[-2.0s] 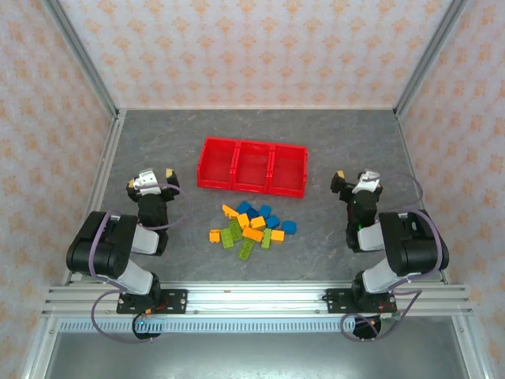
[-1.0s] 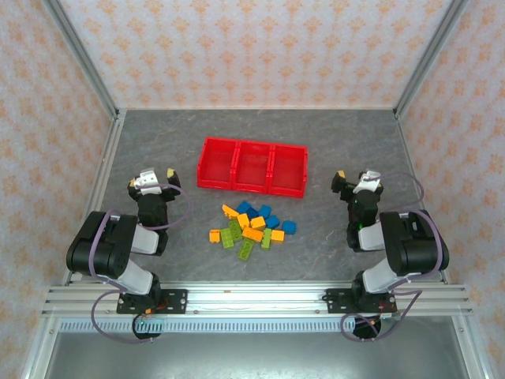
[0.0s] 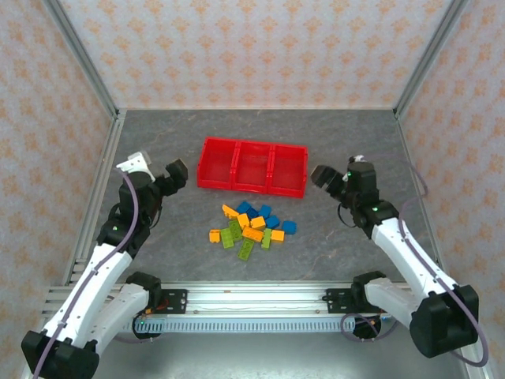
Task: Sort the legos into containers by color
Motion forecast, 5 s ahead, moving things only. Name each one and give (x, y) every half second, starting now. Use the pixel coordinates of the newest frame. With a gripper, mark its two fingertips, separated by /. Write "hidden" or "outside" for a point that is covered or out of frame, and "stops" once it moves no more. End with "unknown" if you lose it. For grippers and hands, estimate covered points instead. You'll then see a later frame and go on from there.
blue lego brick: (289, 227) (289, 227) (289, 227) hidden hidden hidden hidden hidden hidden (286, 178) (288, 178)
robot's left gripper: (151, 173)/(177, 161) (173, 193)/(198, 188) (176, 195)/(200, 191) (176, 194)/(200, 191) (176, 194)/(200, 191) (177, 195)/(200, 191) (177, 195)/(201, 192) (177, 195)/(201, 192) (178, 196)/(202, 193) stops
robot's right gripper: (317, 172)/(337, 184) (290, 224)/(314, 233) (282, 223)/(304, 230) (284, 224)/(301, 229) (286, 224)/(301, 227) (288, 225)/(302, 227) (289, 221)/(300, 223) (282, 181)/(292, 182) (285, 167)/(295, 167) (277, 168)/(293, 167) (275, 160)/(295, 161)

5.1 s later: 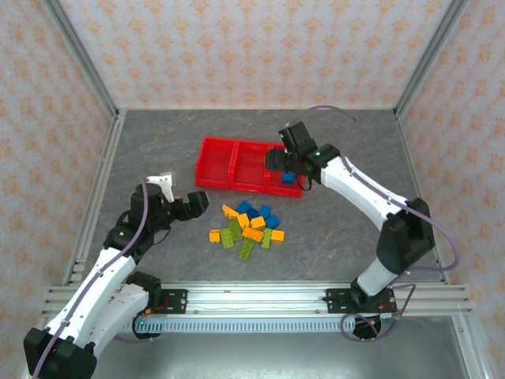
blue lego brick: (272, 222) (272, 222) (272, 222) (273, 221) (274, 220) (274, 220) hidden hidden hidden hidden (282, 162)
robot's right gripper: (271, 161)/(292, 162) (271, 212)/(288, 208) (268, 223)/(285, 217) (269, 220)/(284, 216) (269, 218)/(287, 213) (270, 220)/(287, 215) (274, 221)/(284, 218) (274, 183)/(284, 181) (279, 157)/(289, 157) (279, 159)/(290, 159) (274, 155)/(293, 155)

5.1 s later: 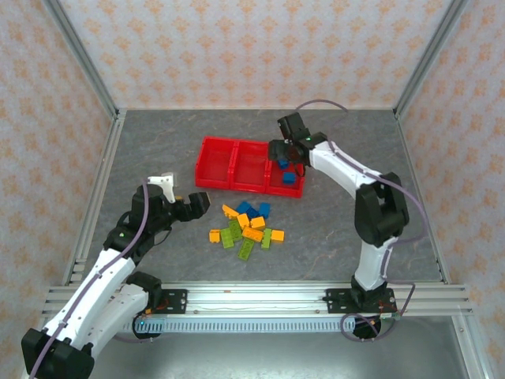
blue lego brick: (264, 209) (264, 209) hidden hidden (264, 211) hidden (264, 211) hidden (282, 179) (279, 179) (277, 178)
robot's left gripper: (182, 198)/(206, 196) (215, 200)/(242, 205) (252, 205)/(273, 214) (257, 201)/(275, 209) (256, 200)/(270, 207) (261, 205)/(269, 209) (267, 196)/(274, 199) (282, 154)/(290, 156) (277, 157)/(288, 160) (265, 157)/(290, 163) (240, 170)/(267, 177)
robot's right gripper: (274, 153)/(296, 153) (303, 154)/(333, 158) (342, 171)/(373, 181) (342, 171)/(373, 182) (343, 171)/(374, 182) (344, 179)/(374, 189) (333, 182)/(362, 191) stops

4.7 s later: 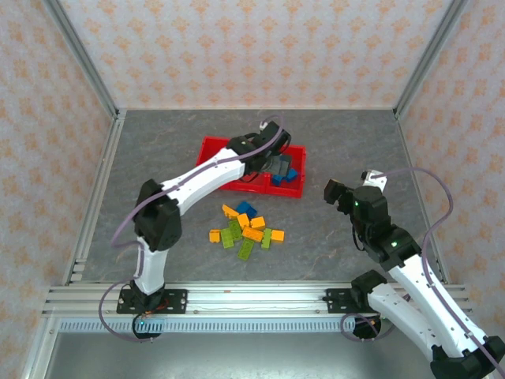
robot's left gripper: (254, 156)/(282, 163) (235, 191)/(257, 198) (245, 202)/(258, 207) (253, 210)/(262, 214) (263, 205)/(273, 209) (257, 195)/(277, 203) (250, 205)/(268, 211) (252, 208)/(267, 212) (256, 202)/(272, 206) stops

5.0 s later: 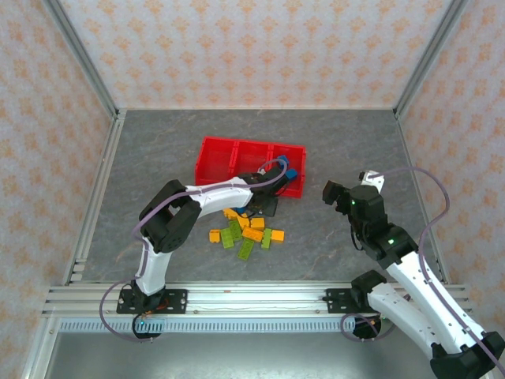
robot's left gripper: (255, 204)/(269, 208) (256, 205)/(268, 209) (259, 206)/(267, 208) (270, 174)/(278, 176) (285, 155)/(293, 157) (284, 153)/(297, 155) (263, 152)/(290, 160) (241, 180)/(264, 190) (235, 194)/(252, 202) (234, 202)/(247, 208) (238, 203)/(245, 206)

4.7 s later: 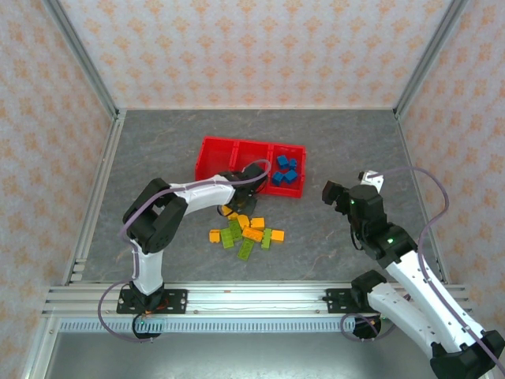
robot's left gripper: (236, 203)/(246, 207) (236, 197)/(243, 199) (260, 157)/(268, 158) (282, 153)/(288, 154) (286, 143)/(300, 144) (264, 139)/(292, 143) (238, 173)/(262, 178) (229, 211)/(246, 213) (241, 213)/(253, 214) (235, 211)/(248, 211) (235, 217)/(248, 218)

